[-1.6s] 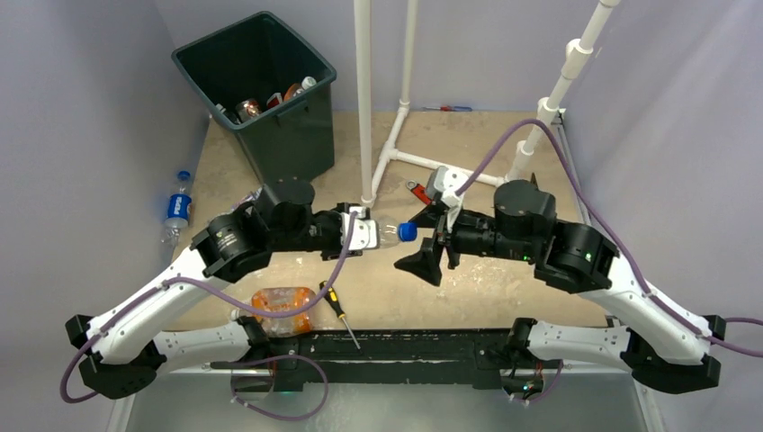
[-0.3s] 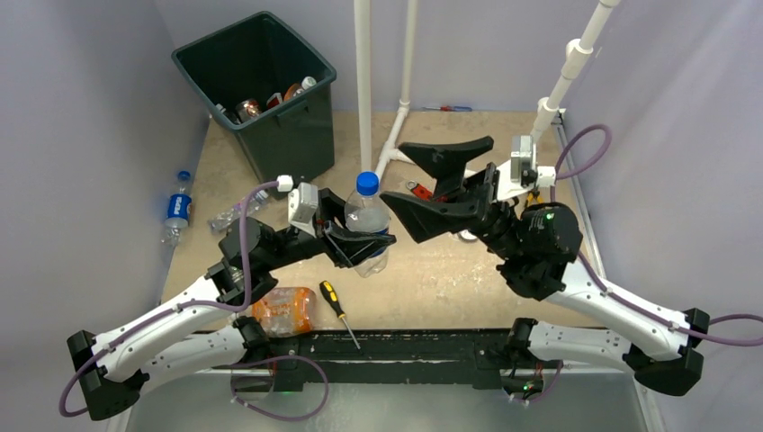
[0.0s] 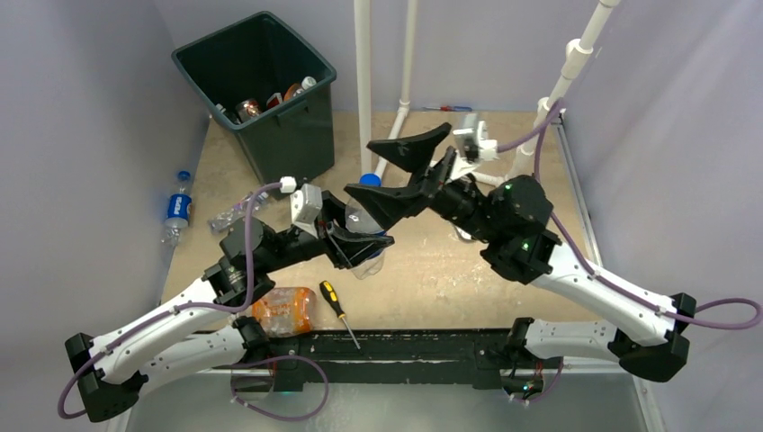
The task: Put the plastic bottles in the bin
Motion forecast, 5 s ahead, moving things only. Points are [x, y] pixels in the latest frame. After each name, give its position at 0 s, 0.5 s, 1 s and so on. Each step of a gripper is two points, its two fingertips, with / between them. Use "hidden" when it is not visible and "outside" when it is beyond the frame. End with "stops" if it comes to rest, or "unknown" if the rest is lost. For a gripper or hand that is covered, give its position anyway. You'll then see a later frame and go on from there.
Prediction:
blue-capped bottle with blue label: [366, 229] [361, 228] [357, 227] [321, 184] [285, 140] [257, 99] [251, 87] [255, 101] [248, 115] stops
robot's left gripper: [388, 221]/[393, 237] [384, 220]/[390, 235] [376, 218]/[383, 233] [311, 194]/[339, 223] [192, 213]/[211, 205] [197, 220]/[218, 208] [193, 221]/[216, 205] [195, 220]/[219, 204] [202, 222]/[227, 202] [236, 228]/[272, 207] [239, 237]/[274, 216]
robot's right gripper: [347, 183]/[368, 142] [339, 190]/[355, 161] [342, 182]/[349, 168] [338, 166]/[345, 151] [300, 109]/[311, 95] [276, 78]/[291, 65] [258, 64]/[272, 54] [244, 73]/[279, 49] [240, 99]/[277, 59] [324, 220]/[345, 181] [335, 287]/[347, 256]

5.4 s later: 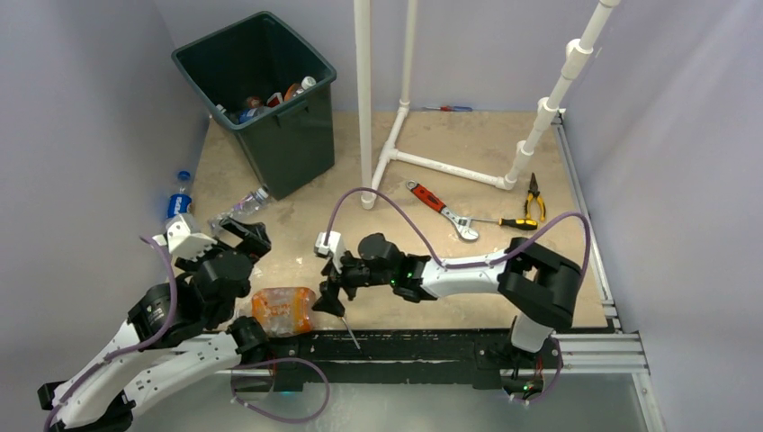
wide bottle with orange label: [279, 311] [279, 311] [292, 291] [308, 266] [321, 259] [329, 260] [335, 261] [341, 263] [349, 280] stops
black and yellow screwdriver: [337, 310] [337, 310] [344, 309] [352, 307] [368, 307] [381, 309] stops
robot's left gripper: [230, 248]/[261, 224] [227, 252]/[257, 228] [231, 252]/[261, 229] [233, 252]/[263, 228] [258, 258]/[289, 237] [286, 275]/[315, 256] [304, 272]/[321, 254] [317, 263]/[323, 257] [319, 255]/[320, 255] [308, 276]/[336, 262] [326, 296]/[348, 282]
robot's right gripper: [312, 306]/[321, 273] [289, 316]/[296, 280] [284, 309]/[294, 277] [305, 273]/[323, 250] [328, 263]/[350, 240] [333, 266]/[354, 243] [340, 268]/[360, 248] [345, 263]/[362, 249] [342, 266]/[360, 248] [358, 260]/[377, 247] [358, 272]/[376, 262]

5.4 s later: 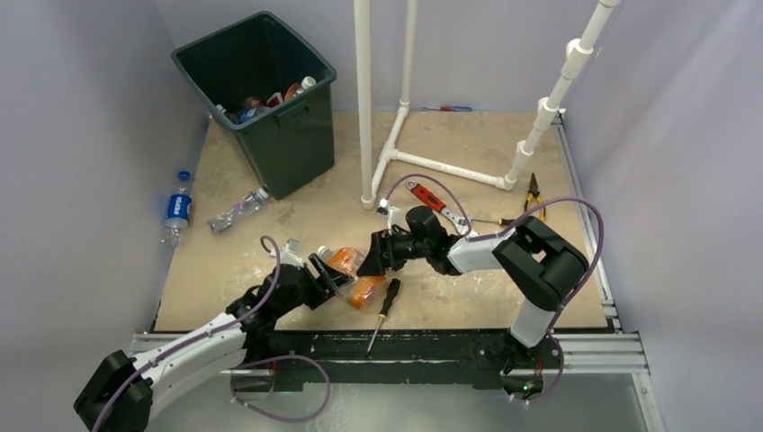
wide bottle with orange label: [354, 278] [343, 279] [342, 273] [345, 249] [356, 241] [367, 233] [377, 227] [381, 224] [381, 223] [362, 211] [302, 167]
robot's left gripper: [336, 289]/[349, 278] [327, 272]/[339, 263] [334, 260]/[340, 258] [344, 231]/[349, 237] [358, 225]/[360, 234] [358, 209]/[364, 230] [342, 151]/[362, 181] [381, 175]/[396, 193] [382, 178]/[386, 184] [354, 168]/[362, 175] [272, 122]/[285, 125]
robot's right gripper: [357, 273]/[369, 267] [354, 276]/[361, 272] [354, 265]/[363, 252] [368, 254]/[374, 227] [371, 252]/[367, 227] [365, 249]/[362, 236] [374, 234]/[377, 219] [375, 231]/[380, 216] [375, 230]/[380, 216] [385, 246]/[395, 209] [420, 249]/[432, 210]

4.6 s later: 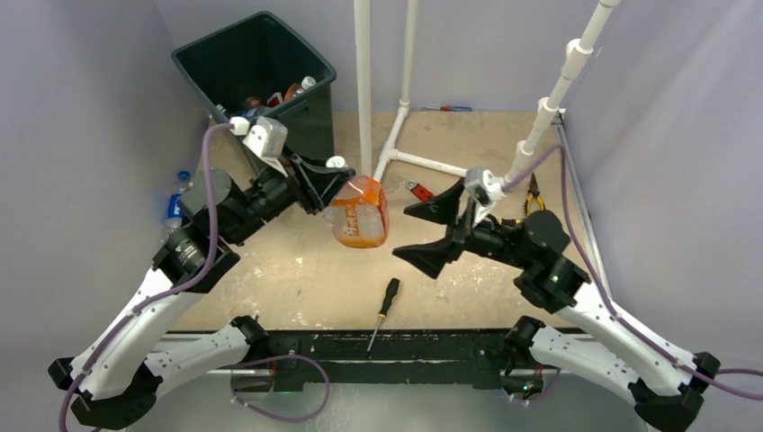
wide bottle with orange label: [356, 208] [288, 157] [276, 124] [270, 92] [273, 79] hidden hidden [261, 87] [267, 93] stops
robot's left gripper: [343, 161]/[352, 168] [253, 115]/[267, 117] [247, 67]/[264, 67] [229, 35]/[247, 32] [251, 34]/[269, 33] [227, 24]/[243, 20] [214, 19]/[242, 7] [187, 61]/[230, 33] [219, 209]/[251, 180] [222, 235]/[248, 205] [204, 239]/[217, 205]
robot's right gripper: [394, 248]/[404, 210] [419, 247]/[433, 210] [407, 247]/[424, 220] [408, 250]/[424, 226] [404, 248]/[420, 226] [403, 247]/[420, 226] [407, 247]/[424, 228] [408, 248]/[426, 228] [399, 247]/[417, 228] [400, 256]/[418, 238] [400, 255]/[417, 237]

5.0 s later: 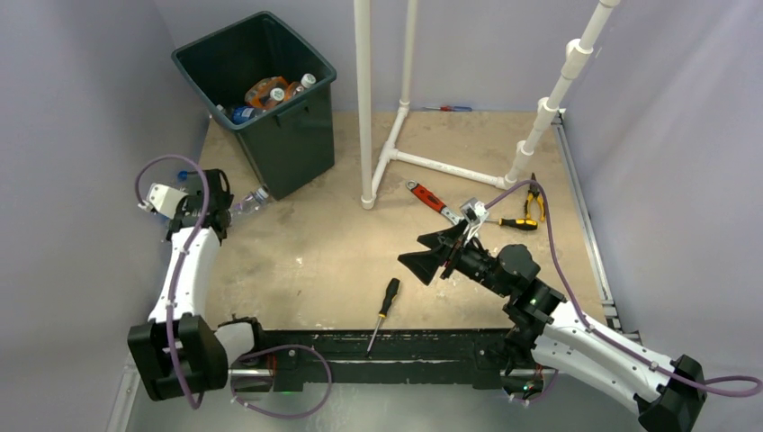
small clear bottle with white cap: [238, 210] [239, 208] [240, 206] [240, 205] [242, 213] [244, 219] [265, 223] [285, 227] [292, 225] [290, 224] [323, 225]
robot's left gripper: [204, 239]/[217, 205] [222, 227]/[222, 195] [228, 216]/[224, 188] [236, 220]/[234, 193] [239, 208]/[239, 199] [244, 221]/[244, 219] [283, 232]/[284, 230] [294, 236]/[295, 234] [296, 233]/[297, 231] [295, 231]/[295, 230] [273, 219]/[299, 207]
robot's right gripper: [400, 255]/[417, 237] [397, 255]/[415, 238] [393, 255]/[411, 239] [396, 251]/[414, 234] [398, 251]/[416, 235] [399, 252]/[416, 235] [365, 278]/[379, 259] [326, 260]/[347, 246] [308, 254]/[324, 244] [308, 253]/[311, 251] [343, 254]/[349, 248]

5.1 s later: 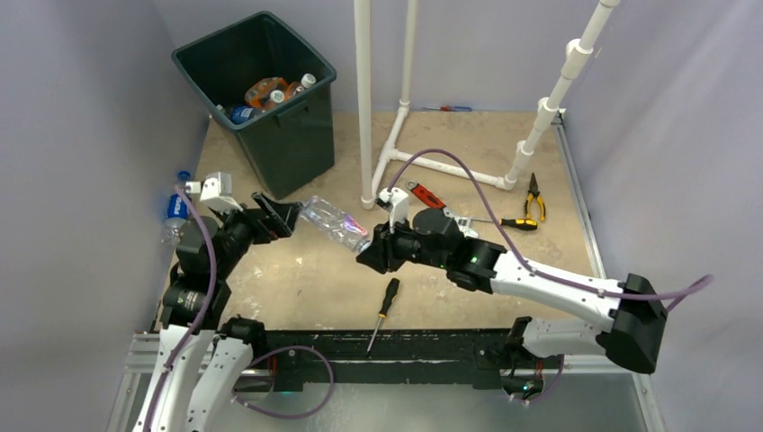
small clear bottle with white cap: [336, 226] [373, 235] [380, 236] [380, 239] [370, 241] [364, 241] [364, 229] [347, 167] [305, 90] hidden [207, 61]
robot's left gripper: [269, 207]/[300, 203] [318, 169]/[347, 195] [372, 219]/[390, 262] [360, 221]/[365, 260] [365, 219]/[365, 245] [365, 228]/[365, 233] [363, 223]/[365, 229] [339, 164]/[346, 169] [289, 73]/[299, 74] [215, 26]/[223, 22] [180, 29]/[186, 24]
robot's right gripper: [358, 256]/[366, 249] [395, 262]/[404, 255] [403, 264]/[411, 257] [401, 265]/[408, 257] [397, 270]/[403, 261] [396, 265]/[401, 255] [393, 272]/[407, 237] [420, 252]/[434, 211] [400, 260]/[417, 226] [395, 262]/[412, 230] [391, 262]/[410, 234]

